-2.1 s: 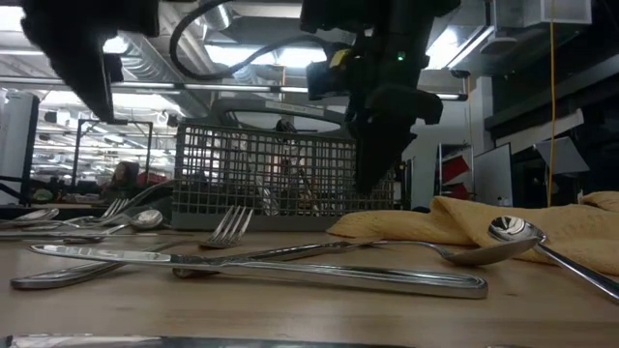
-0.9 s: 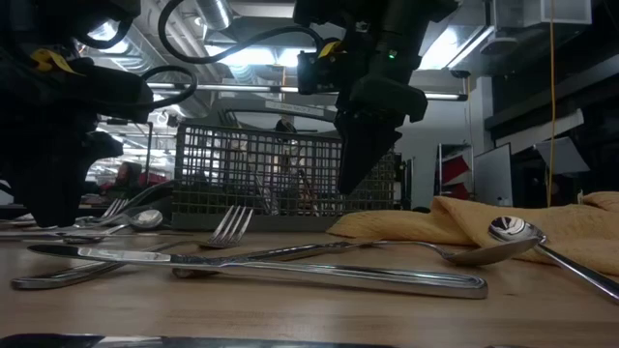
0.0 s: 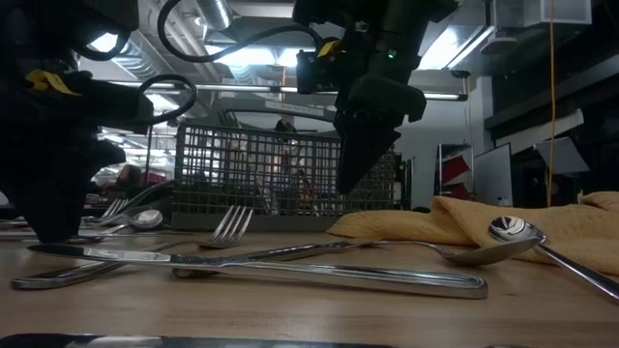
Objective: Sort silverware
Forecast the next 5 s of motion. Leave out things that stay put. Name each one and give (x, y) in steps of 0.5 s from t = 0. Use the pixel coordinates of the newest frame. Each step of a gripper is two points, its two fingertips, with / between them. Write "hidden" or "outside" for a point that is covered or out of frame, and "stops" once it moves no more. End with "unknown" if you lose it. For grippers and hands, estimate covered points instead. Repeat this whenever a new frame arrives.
silver table knife: (73, 235) (78, 227) (83, 218) (87, 210) (122, 160) (157, 111) (192, 61) (207, 83) (221, 106) (232, 124) (232, 124)
robot's left gripper: (63, 253)/(51, 256) (62, 246)/(57, 247) (74, 221)/(69, 221) (85, 217)/(81, 216) (134, 197)/(132, 195) (173, 117)/(172, 112) (214, 47)/(214, 43) (230, 46)/(231, 43) (242, 86)/(243, 85) (245, 118)/(246, 117) (244, 116)/(246, 115)
robot's right gripper: (343, 193)/(342, 191) (343, 193)/(342, 191) (352, 195)/(349, 193) (355, 162)/(353, 161) (387, 129)/(386, 126) (400, 125)/(398, 121) (400, 124)/(398, 121) (388, 121)/(387, 118) (386, 121)/(385, 118) (386, 121)/(385, 118) (339, 135)/(342, 134)

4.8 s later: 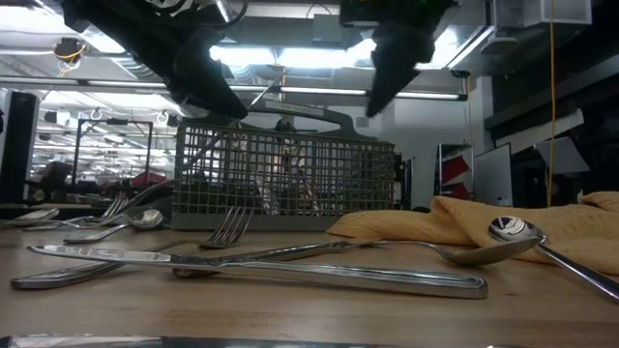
silver table knife: (232, 124) (231, 125) (227, 129) (225, 133) (222, 138) (221, 141) stops
silver fork: (135, 255) (135, 255) (135, 255) (135, 255) (135, 255) (135, 255) (135, 255) (135, 255) (143, 251) (142, 216) (203, 126)
silver knife with ridged handle: (259, 271) (259, 271) (259, 271) (259, 271) (259, 271) (259, 271) (259, 271) (259, 271) (257, 272) (240, 280) (239, 282)
robot's left gripper: (244, 116)/(246, 115) (241, 119)/(243, 119) (236, 126)/(237, 126) (235, 119)/(238, 118) (227, 74)/(229, 64) (165, 105)/(165, 92) (138, 101)/(134, 84) (131, 97)/(126, 80) (133, 98)/(129, 81) (134, 103)/(130, 88) (131, 106)/(127, 92)
robot's right gripper: (362, 120)/(363, 118) (317, 147)/(323, 147) (316, 148)/(321, 147) (314, 150)/(319, 150) (308, 160)/(311, 165) (268, 176)/(273, 183) (243, 206)/(248, 212) (239, 217)/(244, 224) (226, 212)/(227, 213) (223, 156)/(223, 157) (256, 60)/(256, 60)

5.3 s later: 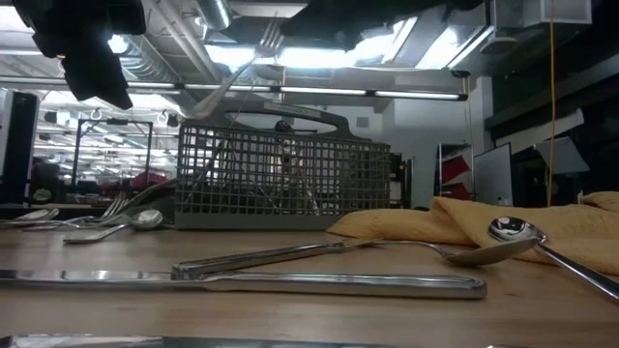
silver fork: (239, 72) (277, 85) (288, 99) (292, 149) (293, 159) stops
silver knife with ridged handle: (238, 282) (238, 282) (238, 282) (238, 282) (238, 282) (238, 282) (238, 282) (238, 282) (238, 282) (242, 282) (262, 283)
robot's left gripper: (130, 107)/(126, 92) (131, 107)/(126, 92) (136, 103)/(132, 88) (100, 116)/(79, 93) outside outside outside outside outside outside outside
robot's right gripper: (284, 29)/(284, 30) (307, 39)/(307, 39) (306, 59)/(306, 59) (296, 87)/(299, 85) (295, 86)/(299, 83) (278, 60)/(282, 65) (274, 40)/(275, 52) stops

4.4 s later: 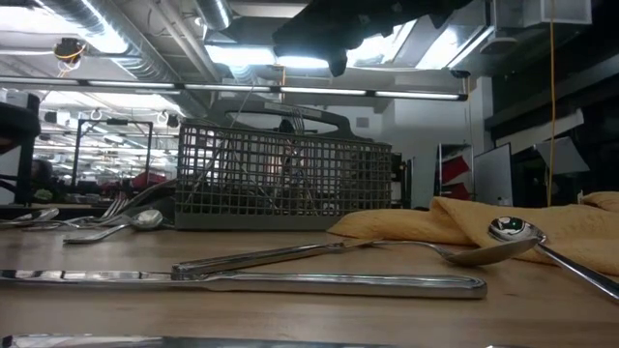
silver table knife: (220, 146) (220, 146) (220, 146) (220, 146) (220, 146) (220, 146) (220, 146) (220, 146) (220, 146) (234, 148) (255, 149)
silver fork: (293, 159) (293, 159) (293, 159) (293, 159) (293, 159) (293, 159) (293, 159) (293, 159) (293, 159) (303, 160) (318, 161)
silver knife with ridged handle: (238, 282) (258, 283) (278, 284) (295, 284) stops
silver table knife: hidden hidden hidden (18, 240) (42, 181) (86, 123) (142, 75) (163, 89) (185, 103) (205, 115) (222, 130)
grey cutlery basket: (282, 169) (282, 169) (282, 169) (282, 169) (282, 169) (282, 169) (282, 169) (282, 169) (282, 169) (291, 169) (302, 168)
robot's left gripper: outside outside outside outside (0, 174)/outside (87, 119)/(82, 118) (158, 69)/(155, 71) (181, 65)/(178, 67) (190, 79)/(187, 81) (195, 98)/(192, 100) (205, 98)/(198, 101)
robot's right gripper: (274, 41)/(275, 52) (274, 41)/(275, 52) (274, 41)/(275, 52) (274, 41)/(275, 52) (274, 41)/(275, 52) (274, 41)/(275, 52) (274, 42)/(276, 53) (277, 47)/(278, 58) (305, 76)/(306, 85) (374, 133)/(377, 133) (392, 165)/(396, 165)

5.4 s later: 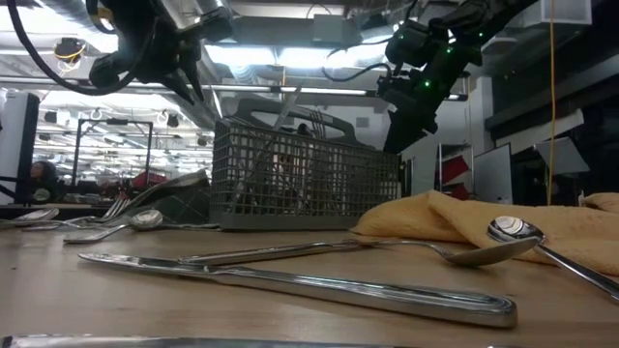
silver table knife: (264, 148) (251, 147) (240, 147) stops
silver fork: (324, 161) (317, 160) (311, 159) stops
silver table knife: (230, 153) (219, 154) (210, 155) stops
grey cutlery basket: (304, 169) (296, 169) (290, 168) stops
robot's left gripper: (204, 98)/(199, 101) (203, 96)/(199, 99) (197, 83)/(196, 85) (191, 87)/(190, 89) stops
robot's right gripper: (388, 165)/(392, 166) (377, 156)/(380, 160) (399, 136)/(402, 137) (431, 176)/(434, 175) (460, 206)/(463, 205) (489, 211)/(499, 211) (497, 211)/(511, 211) (503, 216)/(520, 216) (509, 232)/(527, 233) (494, 225)/(511, 227) (496, 232)/(513, 234)

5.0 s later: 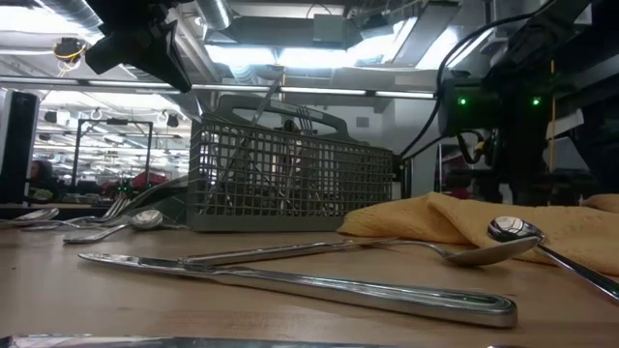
silver spoon: hidden hidden hidden hidden hidden (447, 158) (390, 102) (326, 83) (286, 93) (275, 121) (279, 138)
robot's left gripper: (191, 87)/(190, 88) (191, 87)/(191, 89) (191, 87)/(191, 89) (191, 87)/(191, 88) (189, 88)/(188, 89) (182, 90)/(183, 91) (182, 90)/(183, 90) (153, 99)/(154, 100) stops
robot's right gripper: (496, 232)/(513, 234) (496, 237)/(513, 237) (498, 235)/(501, 235) (478, 219)/(478, 219) (449, 189)/(449, 189) (427, 160)/(427, 160) (366, 83)/(367, 83) (309, 68)/(310, 69) (269, 70)/(269, 70) (257, 102)/(258, 103) (258, 115)/(263, 116)

